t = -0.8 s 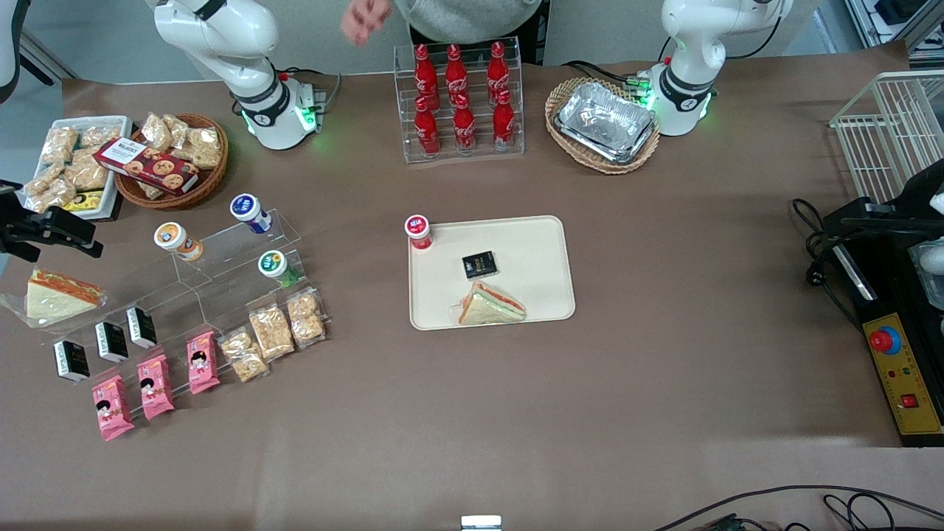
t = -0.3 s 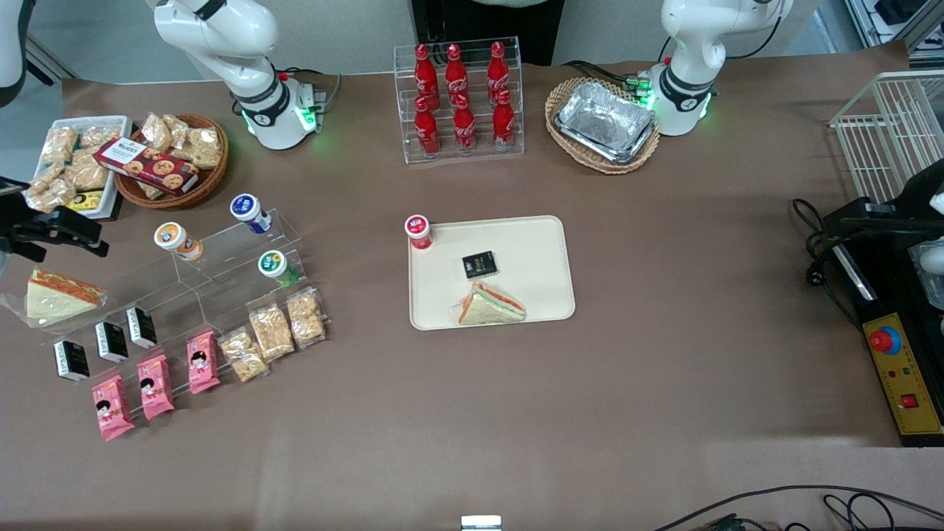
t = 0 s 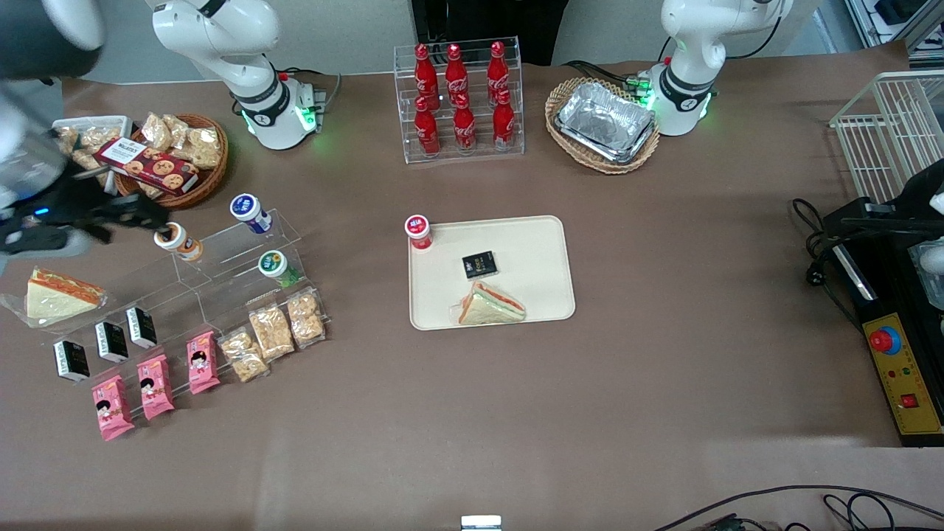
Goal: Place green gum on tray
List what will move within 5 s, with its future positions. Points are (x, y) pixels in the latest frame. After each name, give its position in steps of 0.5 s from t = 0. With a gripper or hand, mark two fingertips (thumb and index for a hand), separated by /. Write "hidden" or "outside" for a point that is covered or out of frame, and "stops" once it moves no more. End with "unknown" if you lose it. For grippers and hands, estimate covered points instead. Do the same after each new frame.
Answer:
green gum bottle: (277, 267) (277, 267) (277, 267) (277, 267) (277, 267) (277, 267) (277, 267) (277, 267) (277, 267) (277, 267) (316, 253)
gripper: (117, 237)/(174, 235) (182, 208)/(237, 207) (190, 210)/(243, 208) (215, 240)/(262, 238) (233, 260)/(277, 258) (243, 265)/(284, 263) (247, 272)/(287, 270) (251, 269)/(291, 267) (265, 268)/(291, 266) (265, 269)/(290, 267) (236, 253)/(264, 250)

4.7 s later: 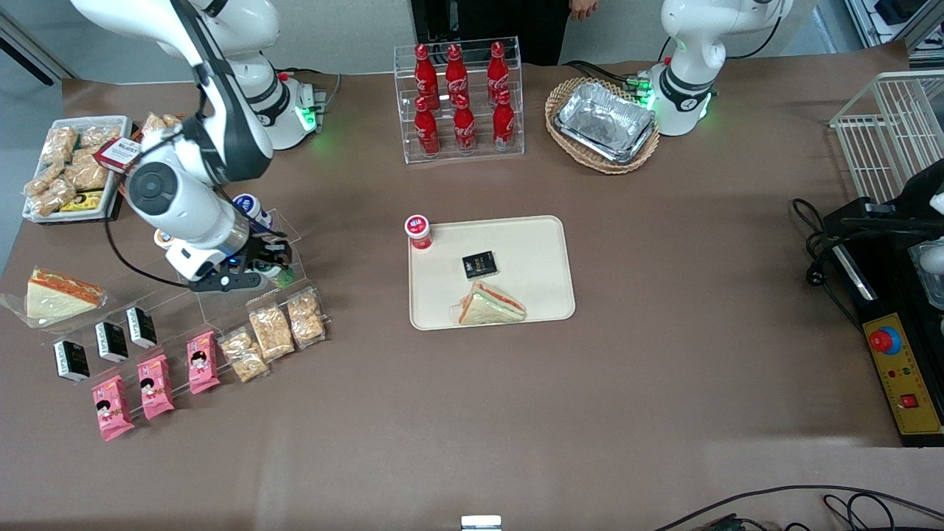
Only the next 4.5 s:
green gum bottle: (277, 267) (337, 246) (396, 224) hidden hidden hidden hidden (448, 249) stops
human right hand in image: (569, 13)/(575, 19) (569, 13)/(575, 19) (569, 13)/(575, 19) (568, 14)/(574, 21) (563, 16)/(569, 24) (556, 20)/(561, 29) stops
gripper: (259, 268)/(285, 266) (246, 243)/(276, 239) (365, 200)/(395, 200) (433, 237)/(460, 238) (436, 241)/(460, 243) (435, 242)/(458, 244) (427, 243)/(462, 248) (405, 235)/(446, 240) (292, 232)/(344, 235) (121, 235)/(180, 231)

